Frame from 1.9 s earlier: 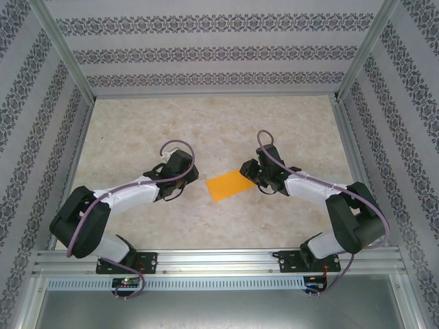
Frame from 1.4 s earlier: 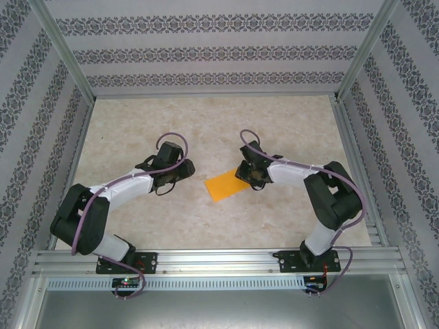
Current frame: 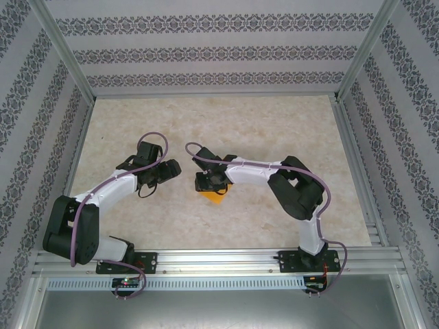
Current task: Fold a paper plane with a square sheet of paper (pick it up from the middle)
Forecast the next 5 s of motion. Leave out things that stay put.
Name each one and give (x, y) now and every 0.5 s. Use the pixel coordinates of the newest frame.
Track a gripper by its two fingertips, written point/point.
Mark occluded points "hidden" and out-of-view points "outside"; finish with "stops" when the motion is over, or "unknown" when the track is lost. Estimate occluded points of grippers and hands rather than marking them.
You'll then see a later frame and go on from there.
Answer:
robot's left gripper: (160, 179)/(176, 171) (162, 181)/(180, 173) (189, 189)/(206, 184) (201, 201)/(217, 196) (205, 204)/(220, 198) (210, 204)/(224, 199) (209, 204)/(223, 198) (207, 205)/(222, 199) (211, 204)/(223, 199) (220, 195)/(230, 191) (221, 193)/(232, 189)
robot's right gripper: (199, 189)/(206, 189) (210, 203)/(216, 202) (221, 188)/(228, 190) (225, 192)/(231, 194) (227, 190)/(232, 193) (227, 190)/(232, 193) (227, 190)/(232, 193) (226, 190)/(231, 193) (226, 190)/(231, 193) (228, 192)/(230, 193) (236, 188)/(240, 191)

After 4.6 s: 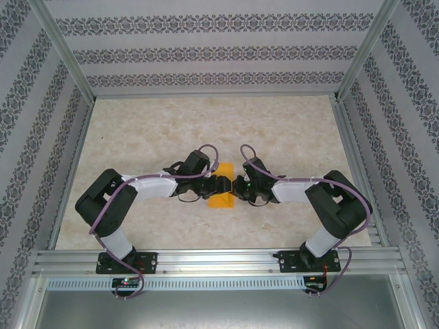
robot's right gripper: (228, 192)/(230, 193) (236, 187)/(240, 190) (230, 189)/(234, 191) stops

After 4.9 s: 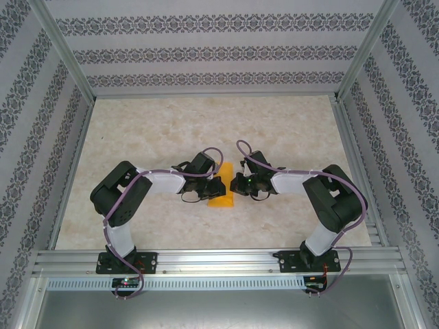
robot's right gripper: (230, 190)/(231, 190) (231, 184)/(234, 185) (227, 198)/(227, 198) (229, 203)/(229, 203) stops

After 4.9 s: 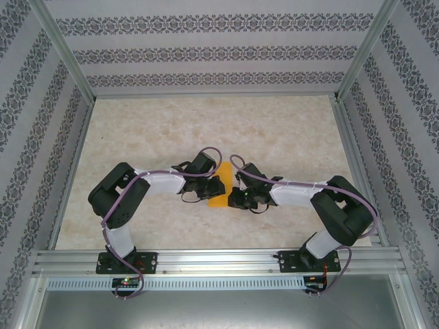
robot's left gripper: (221, 194)/(223, 193) (220, 194)/(223, 193) (220, 194)/(223, 194) (220, 194)/(222, 194) (223, 194)/(225, 193) (224, 197)/(225, 197) (218, 191)/(219, 190) (207, 181)/(208, 181) (218, 186)/(219, 186) (217, 190)/(218, 190) (217, 189)/(218, 189)
robot's right gripper: (229, 205)/(230, 205) (225, 199)/(226, 200) (229, 204)/(230, 204) (230, 200)/(230, 201) (229, 202)/(229, 202) (229, 202)/(229, 202) (230, 203)/(230, 203) (229, 203)/(229, 203) (228, 198)/(228, 198) (221, 194)/(221, 194) (224, 199)/(224, 199)

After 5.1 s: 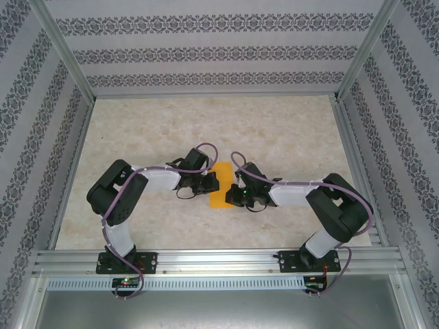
orange paper sheet: (221, 184) (220, 184) (220, 184) (220, 184) (220, 184) (221, 184) (220, 183) (216, 158) (206, 154) (194, 156) (207, 163)
robot's left gripper: (217, 189)/(217, 189) (216, 189)/(218, 188) (211, 184)/(219, 180) (209, 189)/(217, 185) (211, 191)/(219, 187) (216, 188)/(222, 186) (219, 186)/(221, 185) (214, 164)/(215, 164) (193, 144)/(194, 144) (199, 161)/(199, 161) (214, 176)/(216, 178)
robot's right gripper: (226, 201)/(226, 201) (239, 203)/(242, 205) (230, 181)/(238, 184) (225, 183)/(228, 184) (229, 183)/(229, 183) (229, 182)/(229, 182) (232, 171)/(245, 178) (250, 165)/(269, 173) (261, 169)/(280, 180) (271, 171)/(290, 184) (279, 169)/(297, 184)

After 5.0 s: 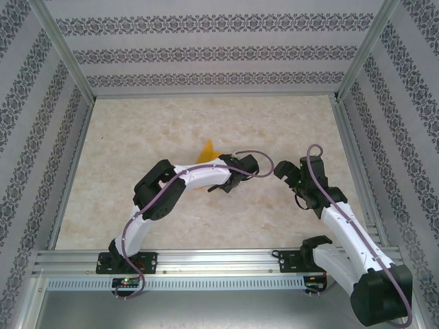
orange paper sheet: (207, 163) (213, 170) (213, 170) (213, 171) (217, 177) (223, 183) stops
robot's left gripper: (214, 176)/(216, 178) (225, 171)/(240, 177) (179, 165)/(203, 164) (150, 176)/(172, 167) (151, 179)/(173, 169) (164, 177)/(184, 169) (196, 177)/(206, 174) (217, 174)/(222, 173) (214, 177)/(218, 176) stops
robot's right gripper: (279, 169)/(297, 184) (271, 172)/(288, 185) (227, 169)/(240, 173) (192, 171)/(201, 173) (192, 185)/(204, 186) (211, 200)/(222, 197) (234, 191)/(246, 194) (233, 191)/(242, 196) (231, 197)/(240, 201) (229, 199)/(237, 202) (231, 196)/(234, 198)

